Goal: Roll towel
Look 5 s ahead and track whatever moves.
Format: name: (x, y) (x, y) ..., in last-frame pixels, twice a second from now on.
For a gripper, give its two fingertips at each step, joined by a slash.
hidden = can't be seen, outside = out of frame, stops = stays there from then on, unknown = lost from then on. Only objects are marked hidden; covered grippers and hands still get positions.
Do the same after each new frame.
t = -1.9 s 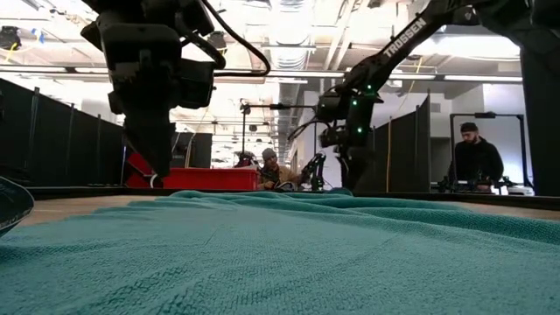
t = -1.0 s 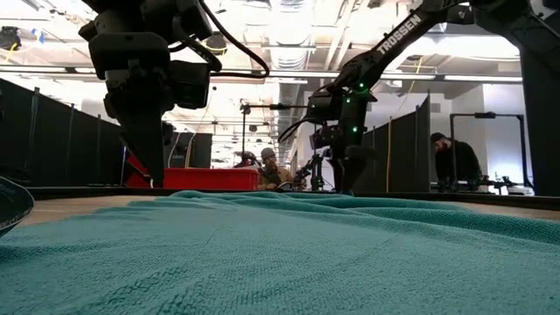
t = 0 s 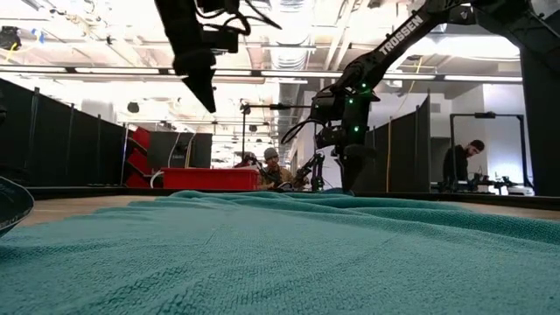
robot's left gripper: (213, 109)/(214, 111) (196, 155)/(192, 159) (196, 188)/(188, 191) (196, 193)/(188, 196) (193, 198)/(185, 201) (199, 192)/(198, 192) (196, 191)/(194, 191) (197, 191)/(195, 191) (196, 191)/(194, 191) (203, 185)/(200, 185) (199, 188)/(198, 188)

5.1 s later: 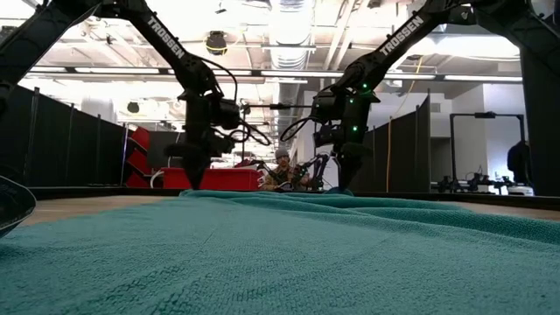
teal towel: (280, 249) (280, 249) (280, 249) (280, 249) (280, 249) (280, 243) (280, 229) (282, 215) (283, 204) (286, 191) (290, 180)
robot's left gripper: (196, 189)/(196, 190) (198, 188)/(196, 188) (200, 187)/(196, 189) (195, 191)/(191, 192) (189, 189)/(189, 189) (202, 158)/(202, 158) (199, 136)/(199, 136) (206, 127)/(206, 127) (207, 105)/(207, 105) (208, 76)/(208, 76) (198, 59)/(198, 59)
robot's right gripper: (342, 188)/(342, 188) (342, 188)/(342, 188) (342, 188)/(342, 188) (341, 188)/(341, 188) (339, 186)/(339, 186) (326, 149)/(326, 149) (344, 123)/(344, 123) (345, 124)/(345, 124) (352, 96)/(352, 96) (373, 70)/(373, 70) (414, 56)/(414, 56)

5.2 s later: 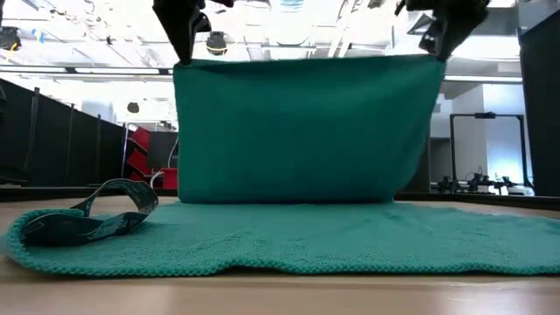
teal towel: (292, 177) (294, 177) (294, 177) (294, 192) (292, 179) (287, 175) (281, 183) (280, 224) (280, 252) stops
robot's left gripper: (187, 64)/(187, 64) (171, 66)/(171, 66) (124, 79)/(124, 79) (100, 109)/(100, 109) (90, 43)/(90, 43) outside outside outside outside (158, 129)/(138, 126) (231, 168)/(229, 167)
robot's right gripper: (437, 60)/(437, 60) (483, 55)/(483, 55) (551, 68)/(551, 68) outside outside outside outside outside outside outside (440, 160)/(439, 165)

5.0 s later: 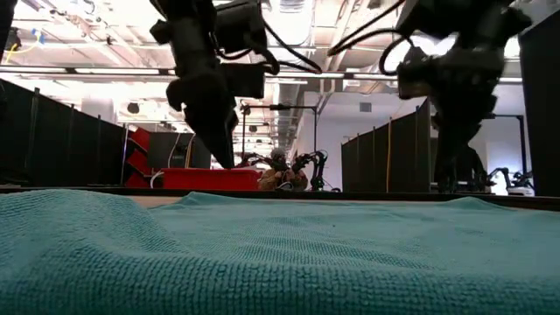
teal towel: (280, 252) (280, 252) (280, 252) (280, 252) (280, 252) (280, 252) (280, 252) (282, 255) (282, 255) (282, 255) (283, 225)
robot's left gripper: (231, 168)/(229, 167) (187, 189)/(178, 186) (107, 135)/(75, 116) outside outside outside outside outside outside outside outside
robot's right gripper: (440, 160)/(439, 165) (484, 169)/(472, 176) outside outside outside outside outside outside outside outside outside

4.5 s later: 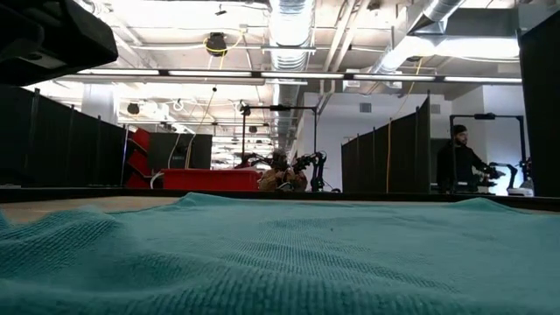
teal towel: (282, 255) (283, 225) (283, 195) (284, 164) (284, 188) (288, 123) (280, 132) (280, 135) (280, 138) (280, 190) (280, 220)
robot's left gripper: outside outside outside outside outside outside outside outside outside outside (97, 168)/(93, 162)

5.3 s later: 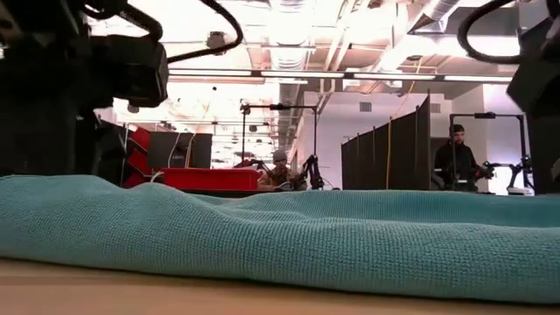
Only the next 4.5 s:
robot's left gripper: (73, 202)/(54, 184) (165, 134)/(149, 115) (185, 211)/(165, 207) (185, 190)/(178, 187) (204, 170)/(194, 160) (205, 218)/(189, 212) (156, 168)/(155, 167) (166, 157)/(163, 154) (114, 176)/(90, 165) (167, 91)/(150, 54)

